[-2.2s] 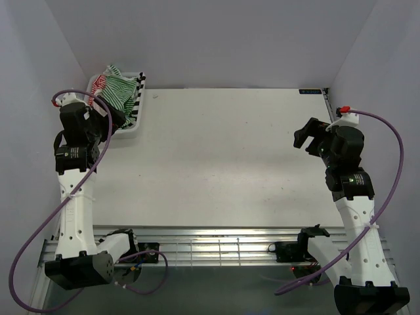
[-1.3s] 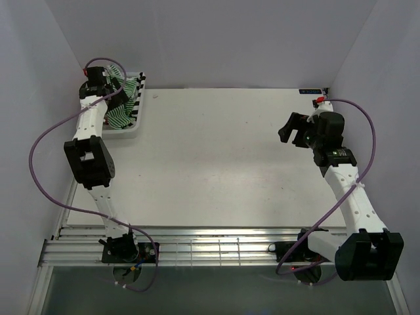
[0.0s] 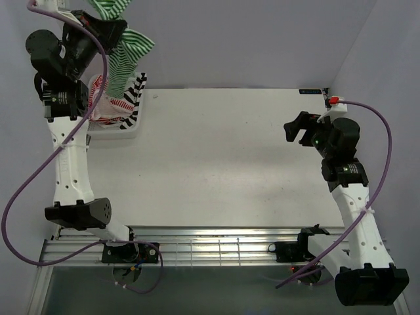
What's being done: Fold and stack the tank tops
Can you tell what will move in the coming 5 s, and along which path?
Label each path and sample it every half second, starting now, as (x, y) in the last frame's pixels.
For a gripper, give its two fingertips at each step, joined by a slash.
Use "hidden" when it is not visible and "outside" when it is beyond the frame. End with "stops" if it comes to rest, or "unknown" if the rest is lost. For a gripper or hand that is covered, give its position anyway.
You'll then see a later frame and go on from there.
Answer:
green and white striped tank top: (123, 47) (187, 95) (226, 137) (226, 138) (226, 138) (226, 138) (226, 138) (226, 138) (226, 138) (224, 138) (227, 130)
left gripper: (124, 28)/(127, 24) (175, 74)/(189, 65) (168, 149)/(199, 133) (163, 149)/(190, 135) (170, 145)/(194, 137) (177, 142)/(192, 138) (182, 141)/(187, 139) (182, 139)/(186, 137) (182, 137)/(186, 135) (181, 129)/(184, 126) (165, 108)/(168, 104)
right gripper: (289, 141)/(303, 146) (293, 145)/(307, 151) (294, 150)/(308, 155) (286, 150)/(300, 154) (281, 144)/(294, 148) (279, 143)/(292, 146) (278, 143)/(291, 146) (278, 142)/(287, 145) (278, 141)/(284, 144) (281, 134)/(284, 136) (305, 110)/(307, 113)

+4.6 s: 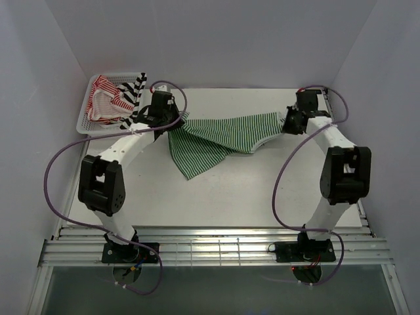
green and white striped tank top: (223, 138) (228, 127) (220, 120) (225, 131) (227, 140) (226, 144) (226, 146) stops
left gripper: (180, 125)/(184, 122) (159, 102)/(162, 98) (163, 81)/(166, 77) (157, 142)/(173, 128) (153, 169)/(179, 149) (158, 155)/(185, 137) (162, 165)/(187, 150) (154, 177)/(180, 160) (147, 186)/(169, 168) (156, 184)/(165, 176) (163, 183)/(166, 179)
right gripper: (283, 131)/(285, 133) (312, 102)/(314, 106) (300, 85)/(302, 91) (297, 127)/(304, 132) (290, 152)/(302, 157) (273, 155)/(291, 160) (266, 159)/(285, 164) (266, 162)/(284, 166) (263, 173)/(280, 175) (260, 177)/(276, 179) (256, 180)/(271, 182)

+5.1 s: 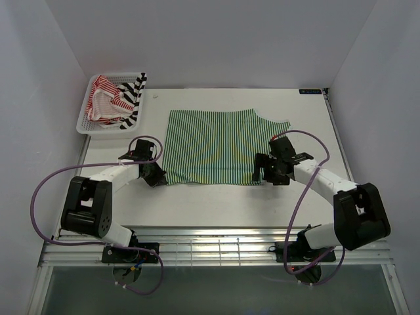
left gripper: (163, 183)/(166, 180) (163, 184)/(167, 180) (163, 184)/(167, 181) (166, 174)/(169, 171) (166, 162)/(168, 159) (167, 154)/(170, 152) (158, 152)/(174, 138) (159, 155)/(183, 138) (164, 159)/(190, 145) stops
right gripper: (255, 181)/(270, 183) (259, 182)/(268, 184) (263, 182)/(266, 184) (264, 176)/(268, 178) (264, 162)/(267, 164) (261, 152)/(265, 153) (261, 142)/(274, 145) (263, 145)/(281, 147) (262, 154)/(280, 156) (266, 148)/(284, 150) (266, 145)/(284, 147)

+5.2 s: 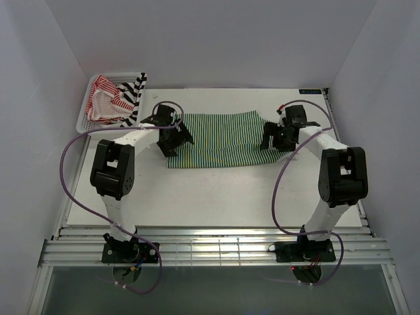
green and white striped tank top: (226, 140) (226, 148) (228, 162) (230, 165) stops
left gripper: (168, 157)/(194, 143) (167, 167)/(192, 151) (161, 164)/(189, 148) (157, 145)/(184, 131) (159, 137)/(181, 129) (168, 137)/(180, 131) (172, 136)/(178, 133) (174, 136)/(178, 133) (175, 137)/(178, 134) (173, 140)/(176, 137) (171, 142)/(174, 139)
right gripper: (262, 149)/(280, 152) (262, 165)/(280, 169) (266, 166)/(283, 170) (266, 143)/(282, 146) (263, 134)/(279, 136) (263, 134)/(279, 136) (261, 132)/(276, 134) (259, 132)/(271, 133) (258, 133)/(265, 135) (260, 135)/(265, 136) (262, 136)/(266, 138)

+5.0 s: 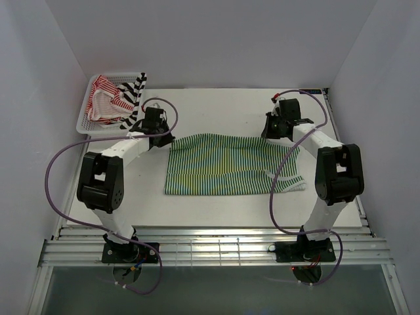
green and white striped tank top: (231, 166) (231, 168) (232, 170) (233, 173) (233, 173) (233, 174) (233, 174) (233, 174) (231, 176) (227, 180) (222, 183)
left gripper: (171, 142)/(174, 139) (170, 143)/(173, 141) (169, 151)/(172, 148) (169, 163)/(172, 160) (165, 166)/(173, 161) (152, 173)/(178, 157) (162, 163)/(191, 150) (169, 165)/(198, 154) (167, 178)/(194, 163) (164, 194)/(191, 175) (162, 190)/(193, 173)
right gripper: (262, 136)/(266, 138) (263, 141)/(267, 142) (264, 148)/(268, 150) (264, 157)/(268, 159) (264, 160)/(270, 162) (261, 167)/(277, 169) (267, 148)/(284, 152) (278, 148)/(294, 155) (273, 143)/(289, 149) (255, 130)/(271, 133) (243, 136)/(260, 137)

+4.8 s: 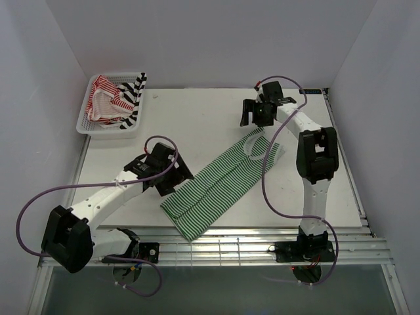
green and white striped tank top: (222, 183) (222, 183) (222, 183) (228, 159) (229, 157) (230, 156) (230, 156) (230, 158) (230, 160) (230, 156) (232, 143)
left gripper: (163, 196)/(194, 178) (159, 180)/(191, 163) (158, 179)/(190, 163) (160, 186)/(193, 176) (174, 191)/(196, 184) (189, 197)/(199, 193) (198, 203)/(202, 200) (199, 207)/(202, 205) (200, 210)/(203, 208) (204, 203)/(207, 201) (214, 175)/(217, 172)
right gripper: (241, 125)/(258, 126) (247, 158)/(263, 158) (245, 161)/(263, 162) (238, 124)/(253, 123) (244, 141)/(261, 141) (250, 159)/(268, 160) (252, 178)/(269, 181) (245, 200)/(259, 203) (244, 212)/(251, 214) (242, 203)/(246, 205) (241, 178)/(244, 180)

